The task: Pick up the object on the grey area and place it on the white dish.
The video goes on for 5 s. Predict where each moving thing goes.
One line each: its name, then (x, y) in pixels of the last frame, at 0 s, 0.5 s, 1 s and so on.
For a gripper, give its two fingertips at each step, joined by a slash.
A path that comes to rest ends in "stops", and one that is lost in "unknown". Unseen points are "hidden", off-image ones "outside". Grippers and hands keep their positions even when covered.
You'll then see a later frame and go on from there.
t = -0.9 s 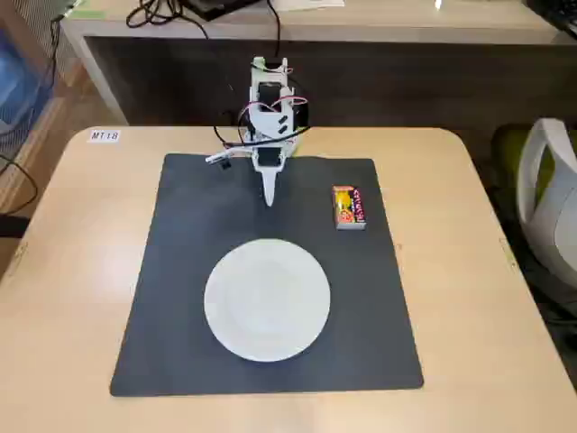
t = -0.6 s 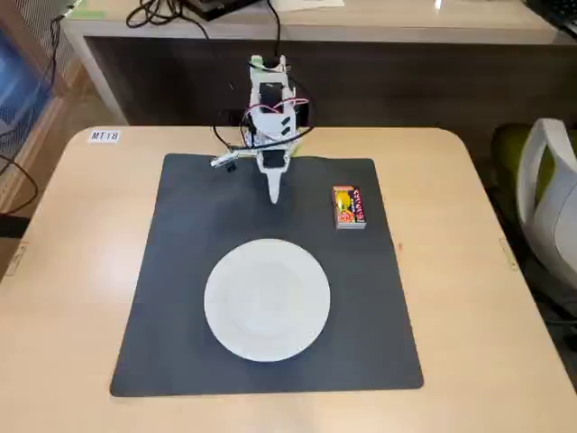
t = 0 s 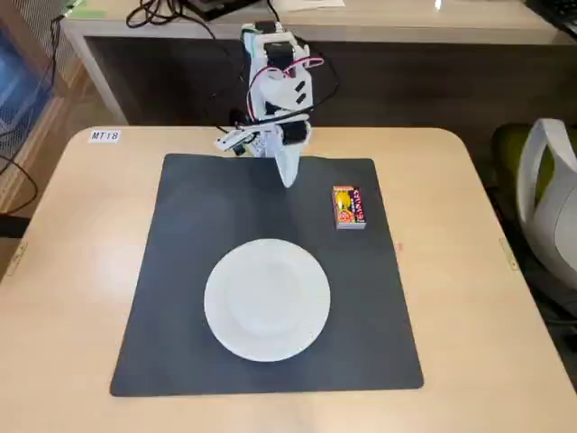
colorful candy box: (348, 207) (348, 207) (348, 207) (348, 207) (348, 207) (349, 207) (332, 224) (311, 243) (292, 260) (273, 278) (271, 279)
gripper: (289, 185)/(289, 185) (333, 191)/(333, 191) (344, 196)/(344, 196) (343, 194)/(370, 195) (334, 200)/(363, 202) (333, 204)/(352, 205) (323, 217)/(342, 223) (298, 251)/(312, 265) (277, 258)/(282, 277) (274, 261)/(277, 296) (270, 244)/(270, 245)

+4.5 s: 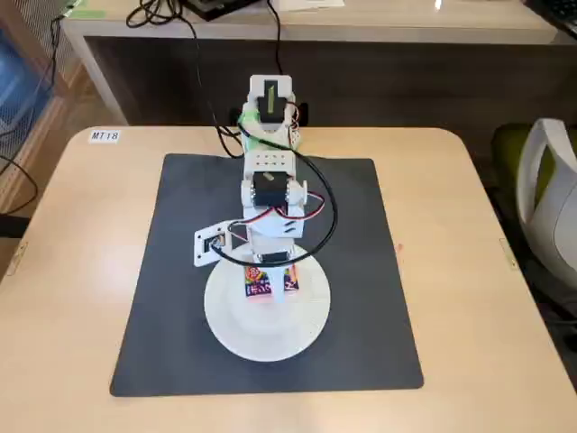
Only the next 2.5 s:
gripper: (274, 261)/(277, 296) (269, 239)/(269, 240) (263, 157)/(263, 157) (267, 197)/(267, 197) (266, 203)/(266, 203) (266, 203)/(266, 203)

